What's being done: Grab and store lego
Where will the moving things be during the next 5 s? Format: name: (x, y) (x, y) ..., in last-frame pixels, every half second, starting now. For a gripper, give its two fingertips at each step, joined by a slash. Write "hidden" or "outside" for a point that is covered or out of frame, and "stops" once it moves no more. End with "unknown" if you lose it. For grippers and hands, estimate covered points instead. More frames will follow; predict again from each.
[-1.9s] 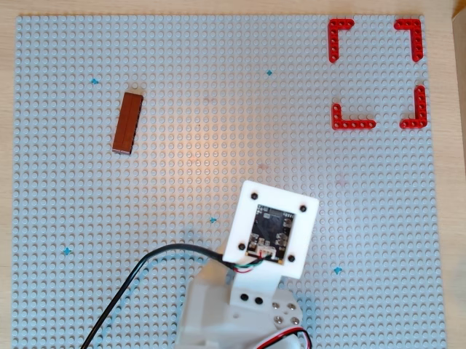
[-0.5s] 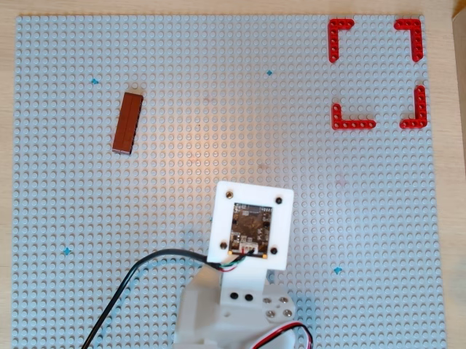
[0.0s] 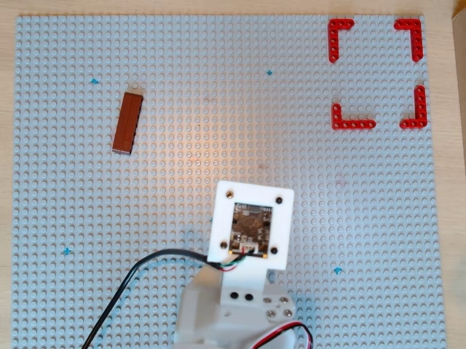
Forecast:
white robot gripper: (224, 244)/(236, 246) (234, 253)/(246, 255) (216, 212)/(228, 215) (190, 166)/(202, 169) (158, 144)/(169, 146) (137, 128)/(150, 131) (127, 115)/(143, 118) (132, 101)/(158, 105) (141, 89)/(176, 95) (137, 89)/(176, 95) (126, 91)/(166, 96)

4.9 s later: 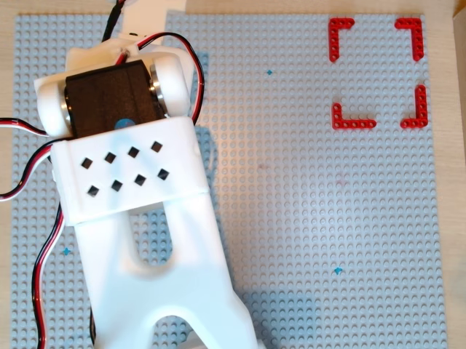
white robot gripper: (127, 92)/(167, 97) (119, 87)/(159, 92) (122, 97)/(159, 103) (125, 95)/(162, 100) (122, 101)/(159, 107) (117, 106)/(154, 112) (115, 108)/(152, 114) (115, 110)/(151, 115) (114, 111)/(149, 116) (116, 116)/(150, 122) (118, 121)/(149, 127)

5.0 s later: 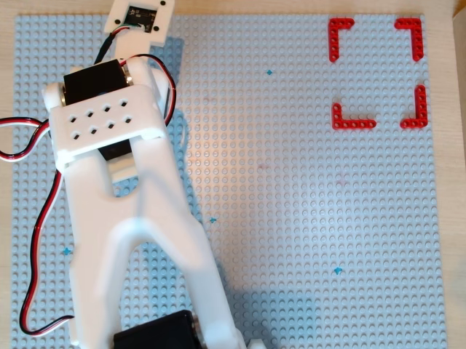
brown lego brick: hidden hidden hidden hidden hidden hidden hidden hidden hidden (382, 29) (379, 9)
white robot gripper: (118, 121)/(149, 127) (120, 120)/(145, 125) (121, 120)/(141, 124) (109, 109)/(130, 112) (106, 77)/(130, 81) (134, 51)/(161, 55) (203, 41)/(232, 46) (279, 34)/(308, 39) (323, 28)/(352, 35) (354, 28)/(382, 36) (367, 9)/(393, 17)

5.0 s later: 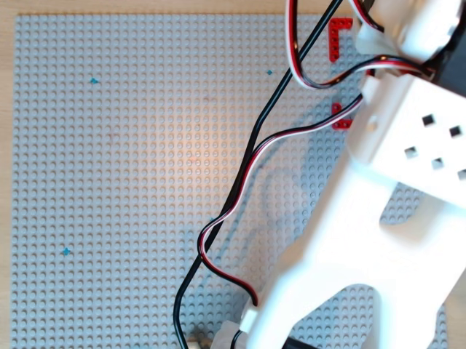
white robot gripper: (367, 9)/(393, 17) (372, 11)/(398, 17) (371, 15)/(396, 20) (368, 23)/(392, 25) (360, 36)/(382, 36) (352, 46)/(373, 45) (353, 49)/(374, 47) (355, 52)/(375, 50) (353, 57)/(375, 54) (351, 61)/(375, 58) (349, 62)/(382, 58)

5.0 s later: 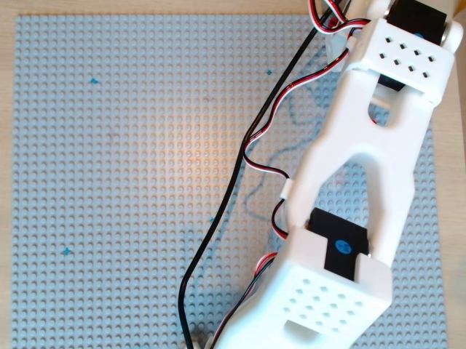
white robot gripper: (349, 62)/(382, 58) (352, 47)/(385, 44) (356, 30)/(392, 28) (354, 14)/(391, 15) (338, 11)/(373, 15) (314, 32)/(344, 37) (280, 110)/(299, 113) (240, 214)/(253, 217) (223, 242)/(235, 243) (219, 250)/(231, 250) (220, 244)/(232, 245)

